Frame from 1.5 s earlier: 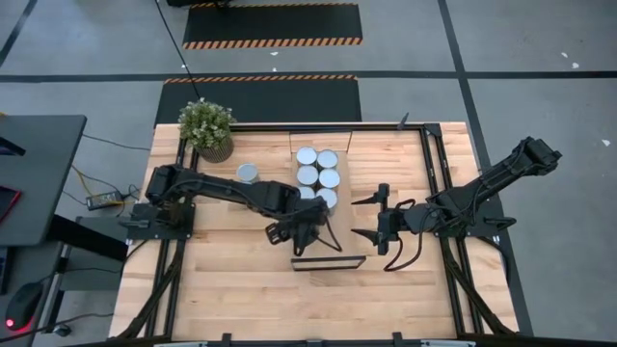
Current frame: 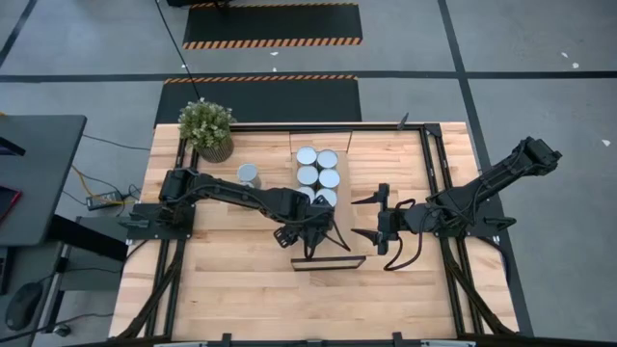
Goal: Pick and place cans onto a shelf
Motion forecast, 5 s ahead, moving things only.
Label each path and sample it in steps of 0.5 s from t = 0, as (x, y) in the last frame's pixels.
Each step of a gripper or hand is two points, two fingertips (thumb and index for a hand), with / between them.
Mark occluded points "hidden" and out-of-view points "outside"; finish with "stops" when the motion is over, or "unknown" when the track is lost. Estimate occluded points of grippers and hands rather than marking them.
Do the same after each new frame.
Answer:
robot's left gripper: (320, 218)/(301, 234) (318, 214)/(300, 233) (315, 213)/(297, 234) (287, 206)/(276, 230) (260, 200)/(264, 223) (233, 221)/(247, 238) (235, 202)/(252, 219) (235, 205)/(252, 219) (237, 192)/(254, 206) (238, 189)/(254, 204) (243, 198)/(254, 211)

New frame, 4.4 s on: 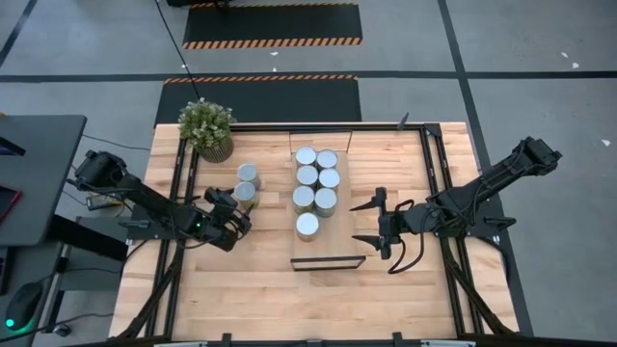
green-labelled can: (246, 196) (249, 200) (267, 199) (286, 199) (307, 200) (327, 204) (334, 204) (343, 217) (348, 227) (341, 228) (332, 229)
robot's left gripper: (238, 189)/(255, 204) (242, 195)/(254, 208) (253, 197)/(262, 214) (270, 188)/(278, 208) (300, 190)/(305, 212) (326, 195)/(329, 218) (328, 196)/(331, 218) (320, 187)/(325, 215) (312, 193)/(316, 221) (308, 188)/(314, 215) (299, 192)/(305, 218)
robot's right gripper: (352, 237)/(350, 211) (352, 237)/(350, 211) (351, 234)/(349, 208) (346, 227)/(346, 201) (339, 220)/(339, 194) (332, 219)/(332, 192) (332, 218)/(332, 195) (343, 220)/(342, 197) (354, 239)/(349, 217) (343, 241)/(340, 220) (334, 241)/(331, 219)

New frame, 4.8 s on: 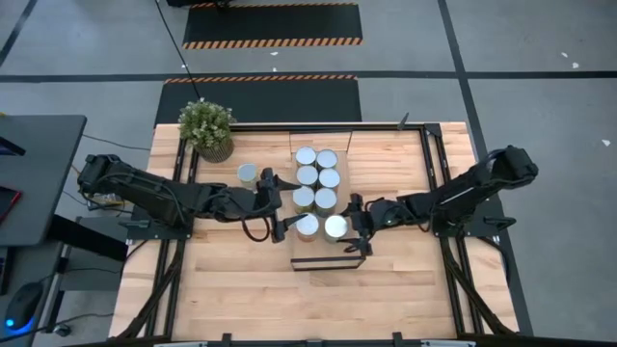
pale-labelled can: (249, 177) (249, 177) (249, 177) (249, 177) (249, 177) (249, 177) (249, 177) (249, 177) (251, 178) (256, 178) (266, 196)
robot's left gripper: (301, 188)/(307, 214) (294, 193)/(300, 219) (277, 188)/(286, 209) (279, 177)/(292, 195) (278, 175)/(290, 193) (246, 170)/(261, 184) (231, 183)/(248, 195) (237, 181)/(253, 192) (241, 176)/(257, 187) (244, 169)/(258, 181) (272, 184)/(277, 200)
robot's right gripper: (338, 241)/(334, 220) (338, 239)/(336, 215) (349, 233)/(349, 208) (350, 229)/(350, 204) stops

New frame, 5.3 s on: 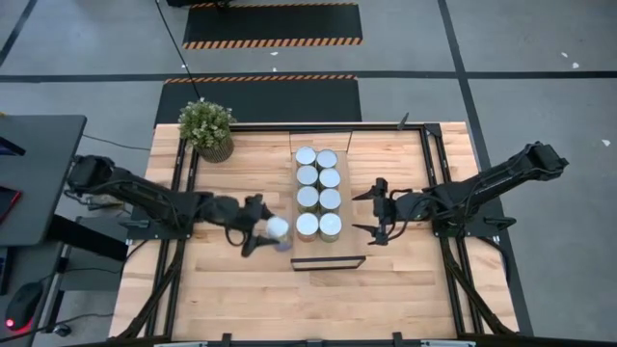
pale-labelled can: (279, 232) (293, 244) (298, 246) (299, 245) (299, 245) (300, 246) (300, 246) (300, 246) (302, 246) stops
robot's left gripper: (282, 221)/(280, 240) (296, 236)/(294, 257) (301, 238)/(300, 259) (302, 236)/(301, 257) (302, 233)/(300, 260) (294, 234)/(291, 259) (293, 232)/(291, 258) (289, 227)/(286, 253) (285, 226)/(290, 249) (289, 224)/(294, 246) (285, 209)/(289, 234)

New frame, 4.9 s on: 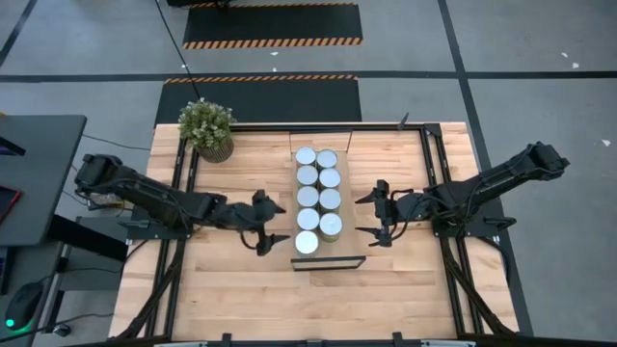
robot's left gripper: (286, 214)/(290, 238) (288, 186)/(293, 212) (290, 185)/(297, 211) (280, 180)/(288, 206) (250, 173)/(257, 196) (237, 169)/(244, 193) (241, 181)/(243, 205) (245, 194)/(243, 217) stops
robot's right gripper: (355, 228)/(355, 203) (358, 224)/(358, 199) (366, 219)/(367, 194) (375, 214)/(375, 189) (385, 209)/(385, 184) (393, 202)/(394, 177) stops

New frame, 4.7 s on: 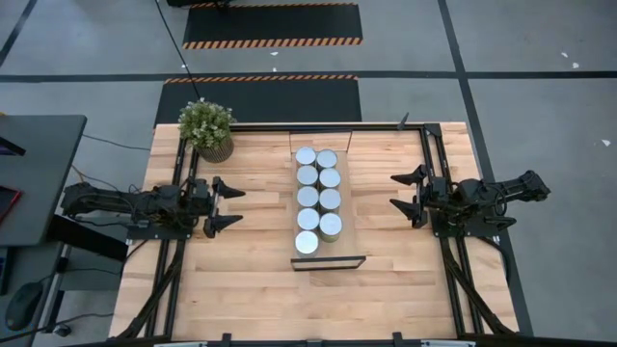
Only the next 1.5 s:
human hand: outside (0, 335)/(11, 324) (0, 301)/(14, 286) (1, 303)/(20, 288)

